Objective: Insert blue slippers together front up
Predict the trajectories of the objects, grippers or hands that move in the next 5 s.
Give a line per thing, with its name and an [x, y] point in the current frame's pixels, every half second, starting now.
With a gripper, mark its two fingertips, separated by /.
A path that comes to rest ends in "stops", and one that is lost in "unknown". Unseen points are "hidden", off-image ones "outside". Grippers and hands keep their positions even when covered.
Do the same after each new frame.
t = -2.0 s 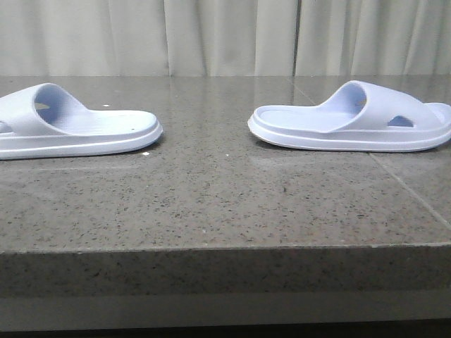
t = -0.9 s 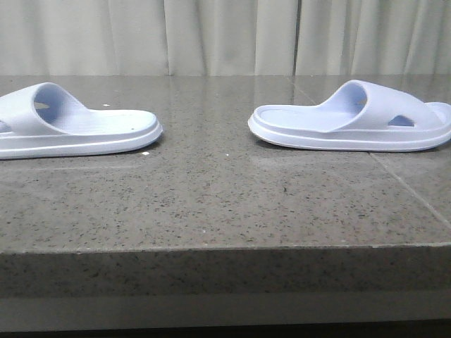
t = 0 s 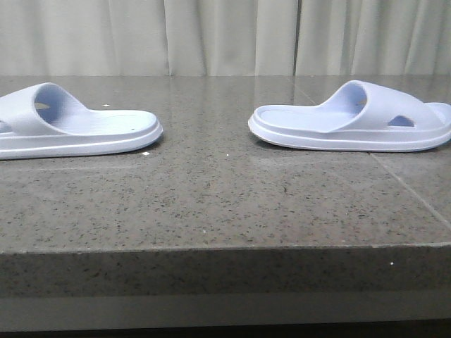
pale blue slipper: [70, 127] [70, 127] [70, 127] [70, 127] [70, 127] [70, 127] [71, 127] [83, 126] [88, 125] [99, 107] [112, 85]

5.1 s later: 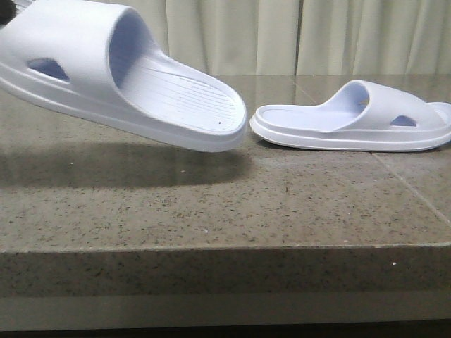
pale blue slipper: [114, 80] [114, 79] [114, 80] [114, 80] [120, 77] [149, 77] [179, 111] [182, 121] [174, 130] [159, 132] [167, 131]
pale blue slipper: [354, 120] [354, 120] [354, 120] [354, 120] [361, 105] [392, 42] [374, 28] [327, 70] [250, 103] [210, 114] [222, 113]
left gripper: [13, 12]/[0, 26] [13, 12]/[0, 26] [13, 12]/[0, 26] [13, 12]/[0, 26] [20, 11]/[5, 24] [57, 18]/[35, 26] [95, 61]/[73, 71] [98, 84]/[77, 95] [92, 100]/[70, 110] [80, 103]/[58, 113] [88, 102]/[66, 112]
right gripper: outside outside outside [436, 105]/[450, 128] [431, 108]/[448, 124] outside outside outside [336, 79]/[358, 94] [296, 107]/[315, 119] [307, 103]/[326, 122]

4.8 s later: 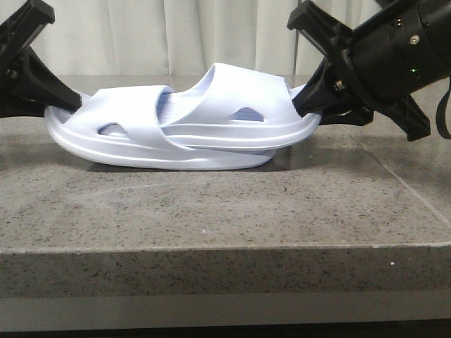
pale blue slipper: [159, 132] [179, 131] [191, 131] [183, 127] [177, 126] [177, 130] stops
pale blue slipper: [209, 114] [240, 111] [258, 108] [248, 104] [240, 102] [239, 103] stops
left gripper: [80, 103]/[58, 113] [98, 101]/[76, 110] [109, 101]/[87, 110] [103, 101]/[82, 110] [104, 98]/[77, 117] [82, 80]/[44, 101] outside outside outside outside outside
right gripper: [295, 107]/[315, 120] [322, 97]/[342, 126] [377, 71]/[403, 103] [420, 51]/[450, 79] [422, 55]/[450, 83] [424, 54]/[450, 83] outside outside outside outside outside

